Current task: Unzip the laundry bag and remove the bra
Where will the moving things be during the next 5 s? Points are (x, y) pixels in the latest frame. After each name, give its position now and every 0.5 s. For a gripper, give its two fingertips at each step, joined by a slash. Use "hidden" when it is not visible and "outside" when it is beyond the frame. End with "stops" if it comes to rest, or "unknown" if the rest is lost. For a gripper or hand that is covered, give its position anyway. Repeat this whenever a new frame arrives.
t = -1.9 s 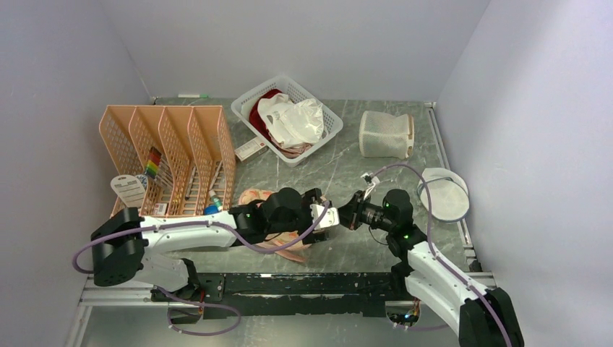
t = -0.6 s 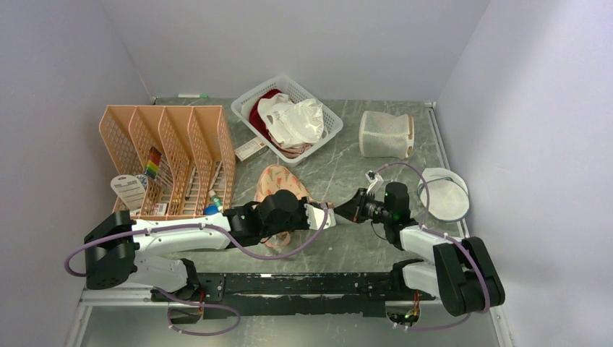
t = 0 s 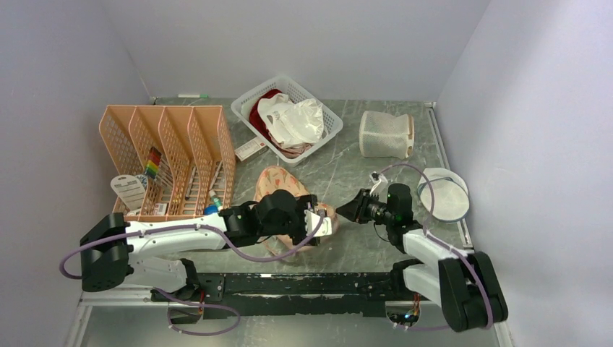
peach patterned laundry bag: (293, 212) (296, 217) (296, 217) (295, 214) (295, 214) (296, 217) (317, 206) stops
robot's left gripper: (318, 205)/(319, 231) (280, 144)/(298, 169) (222, 126)/(254, 138) (210, 124)/(243, 133) (212, 124)/(244, 134) (212, 124)/(245, 134) (216, 126)/(248, 136) (218, 127)/(249, 137) (223, 128)/(254, 140) stops
robot's right gripper: (337, 209)/(339, 209) (333, 201)/(349, 198) (282, 239)/(303, 219) (278, 244)/(294, 226) (286, 234)/(289, 231) (306, 210)/(307, 209) (379, 178)/(398, 185) (334, 206)/(347, 208) (331, 229)/(335, 232) (329, 229)/(333, 233) (323, 229)/(325, 231)

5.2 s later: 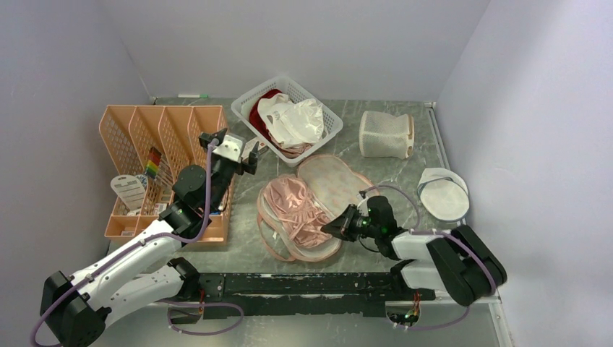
peach patterned laundry bag: (318, 207) (318, 207) (318, 207) (318, 207) (318, 207) (318, 207) (318, 207) (318, 207) (318, 207) (318, 206) (307, 213)
pink satin bra: (297, 212) (303, 189) (299, 142) (269, 87) (279, 109) (284, 119) stops
robot's left gripper: (228, 128)/(258, 141) (226, 128)/(256, 141) (207, 124)/(240, 132) (200, 124)/(234, 131) (200, 124)/(234, 131) (206, 125)/(239, 132) (210, 126)/(243, 134) (218, 128)/(249, 137) (225, 130)/(255, 140) (231, 130)/(259, 142) (231, 130)/(259, 142)
robot's right gripper: (322, 228)/(322, 228) (327, 195)/(327, 196) (309, 138)/(309, 139) (280, 84)/(281, 84) (305, 130)/(305, 130) (313, 129)/(318, 130) (339, 159)/(358, 159) (363, 173)/(378, 176) (359, 177)/(365, 178) (362, 169)/(363, 169) (302, 205)/(303, 205)

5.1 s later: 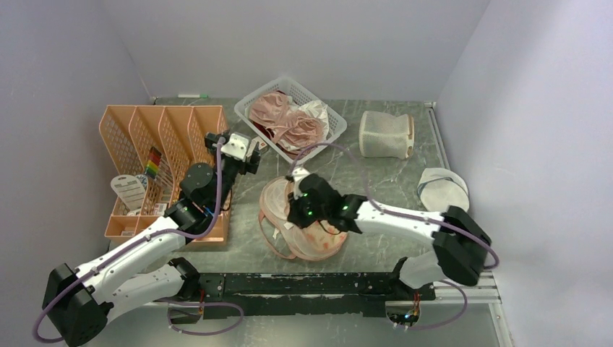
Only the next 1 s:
robot's right gripper: (289, 218)/(289, 218) (276, 220)/(286, 214) (339, 172)/(360, 173)

